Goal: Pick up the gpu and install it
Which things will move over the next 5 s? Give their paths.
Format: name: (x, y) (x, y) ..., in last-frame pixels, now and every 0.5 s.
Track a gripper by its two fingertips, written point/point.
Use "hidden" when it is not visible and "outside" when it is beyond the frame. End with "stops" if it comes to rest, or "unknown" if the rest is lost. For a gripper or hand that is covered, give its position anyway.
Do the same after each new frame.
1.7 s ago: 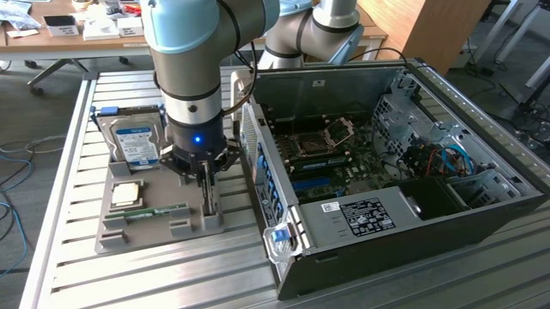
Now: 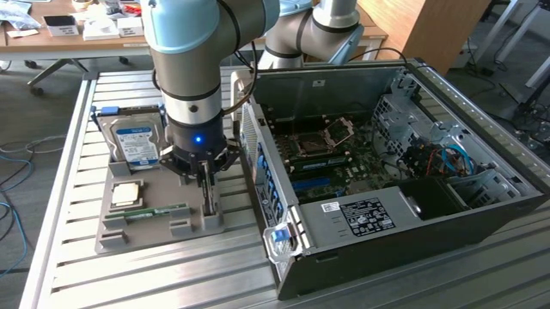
graphics card: (207, 184) (207, 182) (206, 179) (205, 173) (204, 167) (203, 159) (202, 152) (200, 144) (200, 137) (199, 129) (198, 121)
gripper: (211, 182)/(201, 184) (211, 180)/(201, 181) (210, 176)/(200, 177) (210, 170)/(200, 171) (209, 163)/(199, 164) (208, 157)/(198, 158) (208, 149)/(197, 150) (207, 141)/(196, 142) (206, 134)/(195, 135) (206, 126)/(194, 127) (205, 117)/(193, 118)

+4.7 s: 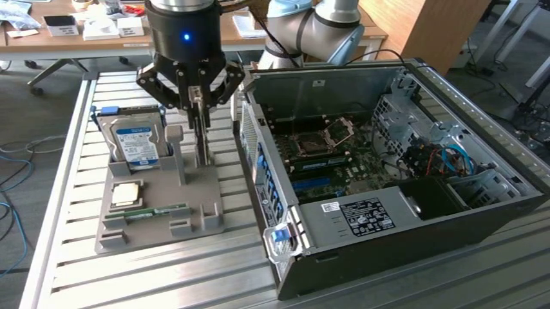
graphics card: (198, 126) (198, 118) (197, 110) (196, 102) (195, 94) (197, 93) (200, 93) (203, 92) (210, 92) (218, 91) (226, 90)
gripper: (205, 122)/(194, 123) (205, 113)/(192, 114) (204, 104)/(191, 104) (203, 95)/(190, 96) (203, 94)/(190, 95) (203, 94)/(190, 95) (205, 94)/(192, 95) (209, 94)/(196, 95) (215, 93)/(203, 94) (222, 92)/(210, 93) (231, 91)/(219, 92)

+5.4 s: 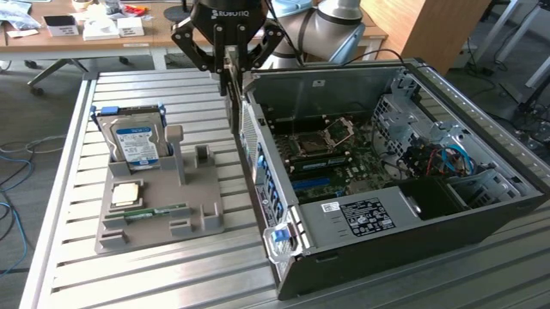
graphics card: (233, 89) (243, 89) (253, 88) (266, 88) (279, 88) (291, 87) (303, 87) (314, 86) (326, 85) (337, 84) (349, 83)
gripper: (238, 91)/(226, 91) (247, 90)/(236, 90) (257, 89)/(246, 89) (270, 87)/(258, 88) (283, 86)/(272, 87) (297, 84)/(286, 85) (308, 83)/(298, 84) (319, 82)/(309, 83) (331, 82)/(321, 82) (343, 81)/(333, 81) (354, 80)/(345, 80)

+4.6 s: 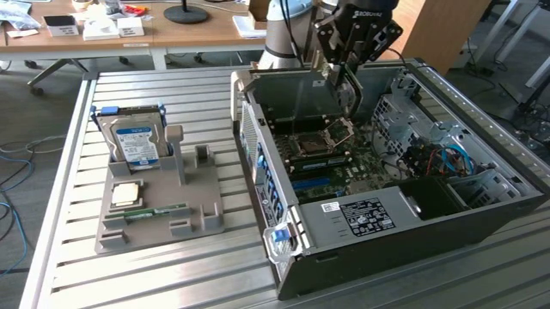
graphics card: (339, 84) (351, 83) (363, 81) (374, 80) (383, 79) (388, 78) (394, 77) (397, 78) (399, 78) stops
gripper: (345, 80)/(336, 81) (357, 80)/(348, 80) (368, 79)/(359, 79) (380, 78)/(371, 78) (391, 77)/(382, 77) (400, 76)/(392, 77) (402, 76)/(394, 76) (403, 76)/(395, 77) (405, 78)/(397, 78) stops

